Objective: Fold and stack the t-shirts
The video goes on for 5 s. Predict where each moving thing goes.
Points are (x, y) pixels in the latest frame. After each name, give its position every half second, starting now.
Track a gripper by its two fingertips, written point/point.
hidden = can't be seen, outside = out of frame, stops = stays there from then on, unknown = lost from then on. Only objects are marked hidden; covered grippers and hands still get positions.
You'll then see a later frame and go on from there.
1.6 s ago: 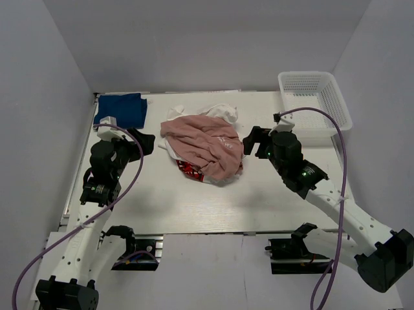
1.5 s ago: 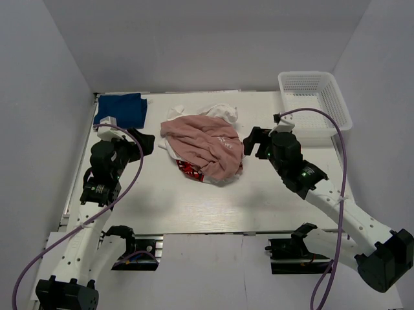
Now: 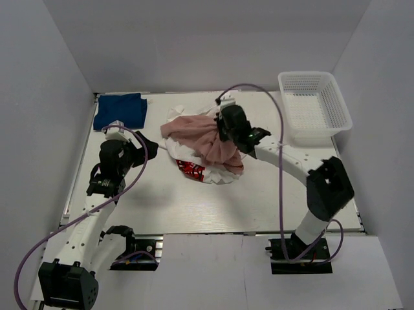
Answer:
pink t-shirt: (206, 140) (242, 128) (279, 117) (312, 106) stops
plain white t-shirt: (217, 122) (217, 122) (217, 122) (217, 122) (216, 122) (220, 111) (251, 79) (322, 70) (326, 97) (321, 104) (320, 103)
robot's left gripper: (138, 152)/(156, 144) (138, 151)/(156, 143) (140, 147)/(157, 140) (146, 147)/(164, 141) (149, 149)/(165, 143) (147, 153)/(164, 147) (145, 152)/(162, 146) (146, 154)/(163, 146) (147, 151)/(164, 143) (151, 140)/(168, 130) (156, 138)/(171, 129)
robot's right gripper: (221, 127)/(222, 127) (277, 38)/(278, 38) (336, 37)/(337, 37) (289, 82)/(308, 85) (218, 105)/(233, 96) (215, 116)/(216, 115) (285, 16)/(288, 16) (343, 22)/(346, 23) (331, 74)/(333, 74) (290, 90)/(310, 90) (251, 97)/(270, 96)

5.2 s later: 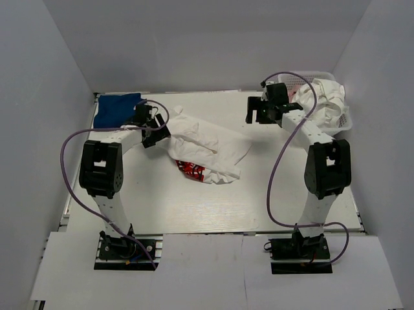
white t-shirt with red Coca-Cola print: (206, 147) (206, 147) (207, 146) (211, 117) (213, 128) (212, 138) (206, 158) (205, 168) (206, 167) (201, 164) (197, 156)
robot's left gripper: (155, 143)/(170, 135) (159, 147)/(166, 142) (168, 133)/(168, 133) (144, 89)/(144, 89) (78, 91)/(78, 91) (35, 90)/(35, 90) (121, 94)/(136, 88) (145, 118)/(164, 111) (155, 162)/(172, 154) (162, 143)/(178, 135) (177, 107)/(192, 101)
robot's right gripper: (246, 119)/(265, 119) (237, 137)/(255, 137) (242, 141)/(242, 141) (279, 81)/(279, 81) (342, 74)/(342, 74) (405, 47)/(405, 47) (283, 103)/(288, 104) (258, 128)/(278, 129) (239, 129)/(256, 130) (239, 155)/(256, 159) (227, 166)/(245, 168)

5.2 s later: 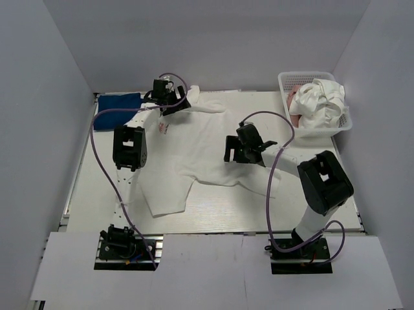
white t-shirt with red Coca-Cola print: (197, 150) (197, 149) (197, 149) (197, 149) (200, 145) (199, 127) (201, 132) (200, 141) (206, 153) (212, 157) (213, 157)
robot's left gripper: (175, 110)/(190, 105) (144, 155)/(162, 145) (150, 210)/(165, 195) (159, 199)/(159, 199) (157, 173)/(157, 173) (137, 106)/(137, 106) (68, 52)/(68, 52) (14, 45)/(14, 45) (128, 41)/(128, 41) (170, 103)/(186, 99) (158, 101)/(177, 98)
robot's right gripper: (225, 158)/(243, 159) (241, 155)/(260, 158) (251, 164)/(270, 170) (262, 183)/(282, 191) (270, 194)/(277, 196) (278, 130)/(278, 130) (322, 82)/(322, 82) (373, 84)/(373, 84) (304, 89)/(304, 89) (263, 118)/(281, 119) (252, 124)/(272, 125)

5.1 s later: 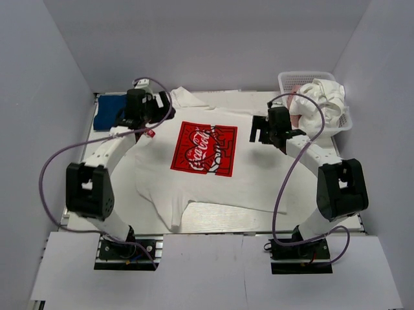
robot's left gripper: (155, 114)/(174, 110) (141, 179)/(159, 168) (127, 179)/(144, 164) (127, 180)/(144, 165) (134, 176)/(151, 163) (165, 174)/(181, 169) (178, 175)/(197, 174) (169, 182)/(190, 182) (177, 182)/(177, 182) (168, 194)/(168, 194) (150, 227)/(167, 222)
robot's right gripper: (251, 136)/(270, 137) (210, 179)/(223, 166) (179, 231)/(179, 209) (171, 202)/(171, 202) (183, 153)/(183, 153) (194, 156)/(211, 154) (250, 155)/(269, 161) (257, 163)/(275, 170) (260, 164)/(278, 172) stops

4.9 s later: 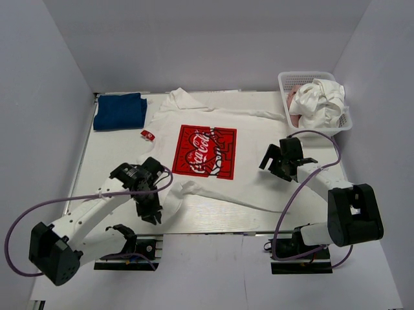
white t-shirt with red Coca-Cola print: (211, 158) (211, 158) (211, 158) (210, 147) stops
robot's left gripper: (155, 223)/(161, 221) (147, 217)/(171, 210) (164, 160)/(184, 156) (168, 140)/(186, 136) (165, 138)/(184, 134) (134, 161)/(153, 148) (129, 168)/(148, 154) (146, 182)/(165, 172) (161, 218)/(179, 208) (151, 222)/(171, 211) (162, 225)/(176, 218)
robot's right gripper: (261, 166)/(278, 174) (262, 165)/(280, 172) (261, 165)/(279, 171) (255, 140)/(273, 142) (226, 135)/(244, 129) (176, 187)/(186, 174) (193, 212)/(202, 199) (200, 191)/(215, 180) (250, 163)/(269, 169) (262, 160)/(280, 170) (284, 159)/(299, 174)

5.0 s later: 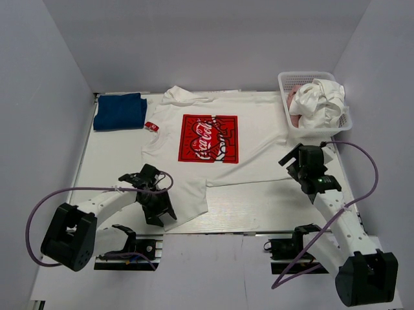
white t-shirt with red Coca-Cola print: (210, 147) (210, 147) (210, 147) (213, 150) (215, 149) (217, 142) (219, 135) (219, 132) (219, 132) (219, 132) (213, 156)
robot's left gripper: (163, 225)/(176, 218) (171, 219)/(171, 219) (172, 217)/(172, 217) (168, 222)/(168, 222) (179, 198)/(179, 198) (180, 151)/(180, 151) (172, 123)/(172, 123) (162, 113)/(181, 110) (156, 134)/(175, 129) (158, 154)/(176, 147) (147, 189)/(166, 178)
robot's right gripper: (284, 159)/(299, 174) (290, 174)/(303, 188) (285, 171)/(289, 175) (293, 184)/(293, 184) (289, 186)/(289, 186) (285, 159)/(285, 159) (288, 142)/(288, 142) (284, 136)/(288, 138) (259, 139)/(278, 143) (252, 152)/(269, 157) (247, 184)/(265, 187)

